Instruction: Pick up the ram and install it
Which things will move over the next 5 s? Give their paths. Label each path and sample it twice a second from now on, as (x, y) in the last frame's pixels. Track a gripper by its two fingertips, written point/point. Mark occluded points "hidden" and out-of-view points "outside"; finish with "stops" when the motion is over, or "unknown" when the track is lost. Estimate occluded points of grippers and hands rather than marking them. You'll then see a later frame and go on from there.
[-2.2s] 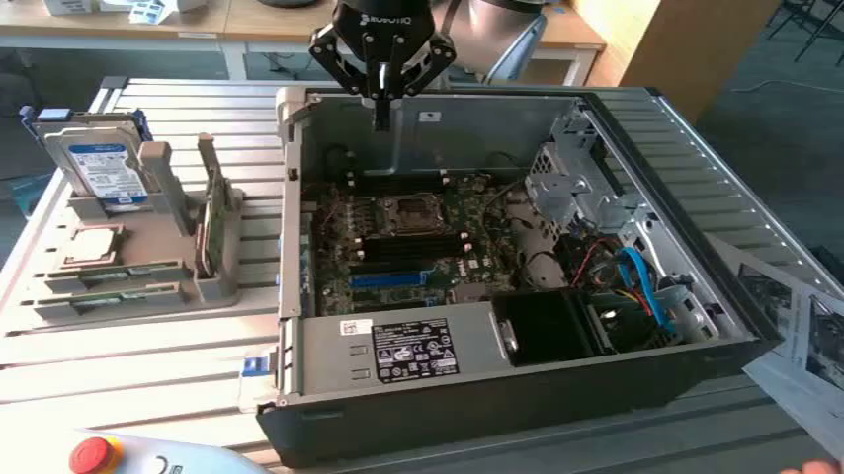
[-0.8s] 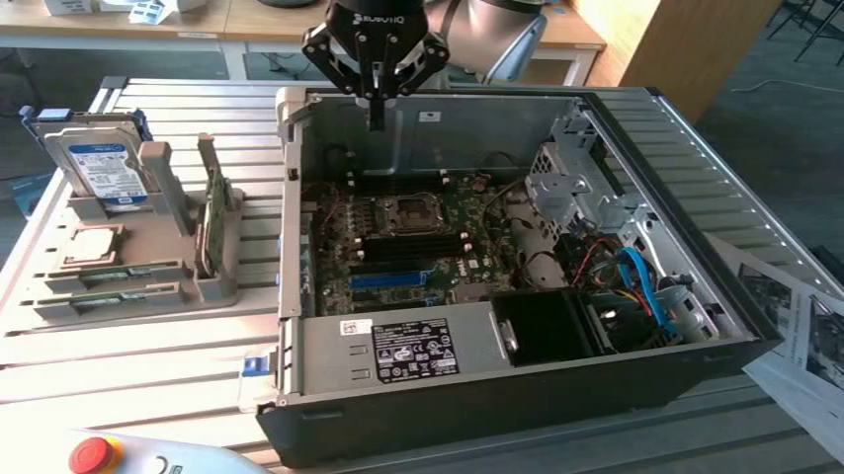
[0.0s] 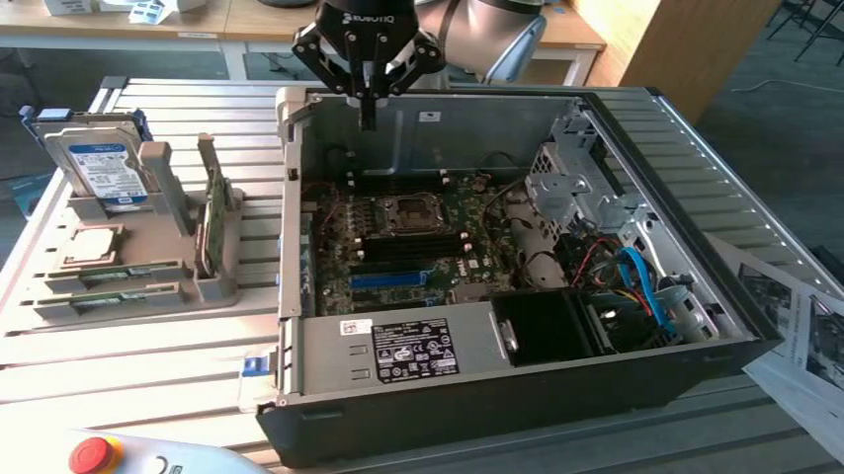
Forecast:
gripper: (365, 127)/(365, 127) (359, 126)/(358, 126) (352, 126)/(351, 126) (345, 126)/(344, 126) (336, 126)/(336, 126) (328, 126)/(328, 126) (321, 125)/(320, 125) (312, 125)/(312, 125) (304, 125)/(303, 125) (297, 125)/(296, 125) (288, 124)/(287, 124)

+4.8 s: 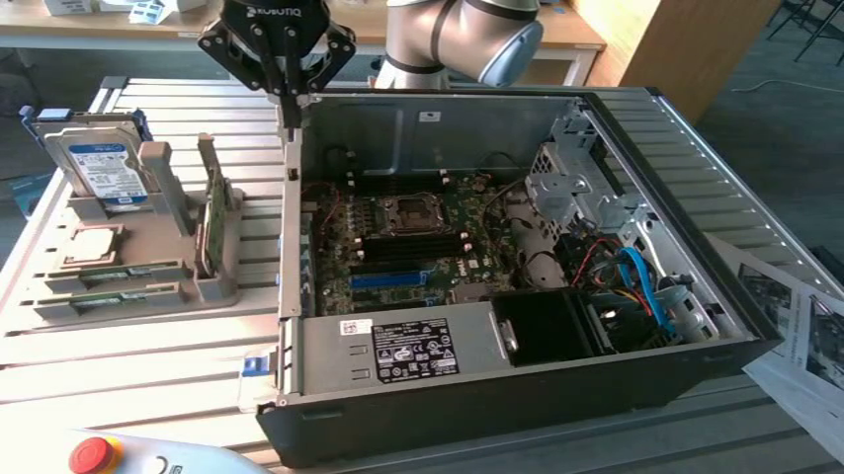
gripper: (291, 124)/(290, 124) (283, 124)/(282, 124) (275, 124)/(274, 124) (266, 123)/(266, 123) (258, 123)/(257, 123) (249, 123)/(248, 123) (240, 123)/(240, 123) (232, 123)/(231, 123) (224, 122)/(223, 122) (216, 122)/(215, 122) (208, 122)/(207, 122)

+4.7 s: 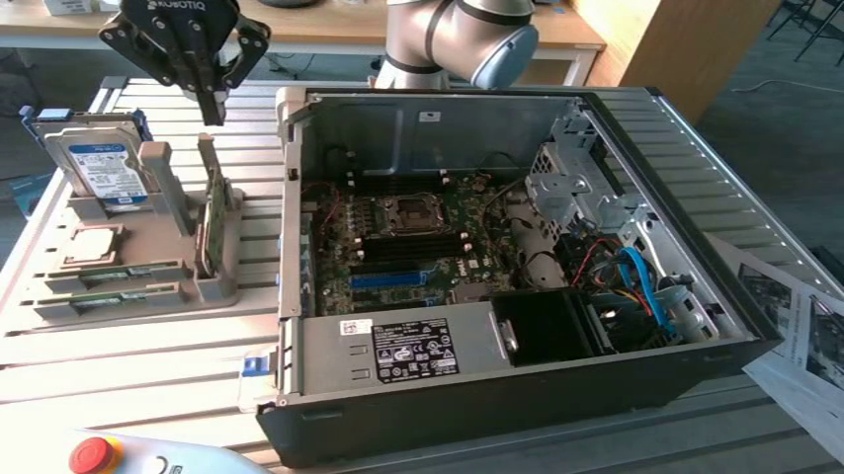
gripper: (213, 122)/(212, 122) (204, 122)/(203, 122) (195, 122)/(194, 122) (186, 121)/(185, 121) (178, 121)/(177, 121) (170, 121)/(170, 121) (162, 120)/(161, 120) (153, 120)/(152, 120) (145, 120)/(144, 120) (136, 120)/(135, 120) (128, 119)/(128, 119)

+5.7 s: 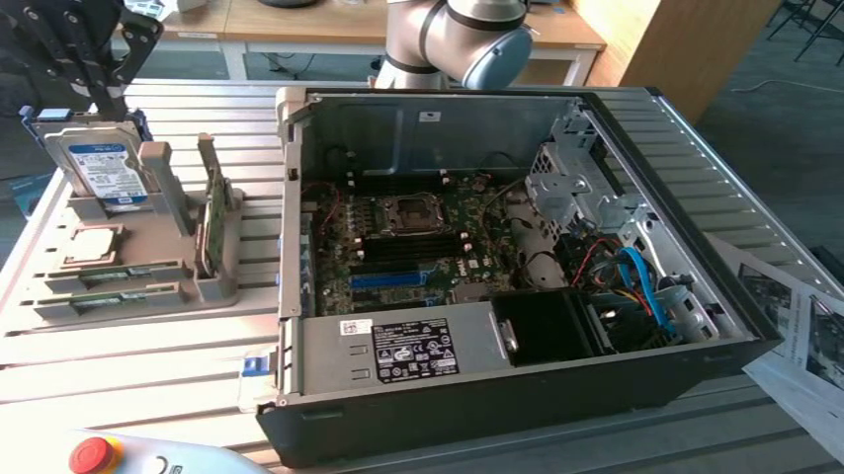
gripper: (117, 119)/(116, 119) (111, 119)/(110, 119) (105, 119)/(104, 119) (99, 119)/(99, 119) (94, 119)/(93, 119) (91, 119)/(90, 119) (91, 119)/(90, 119) (91, 120)/(90, 120) (89, 123)/(88, 123) (86, 127)/(85, 127) (83, 132)/(82, 132)

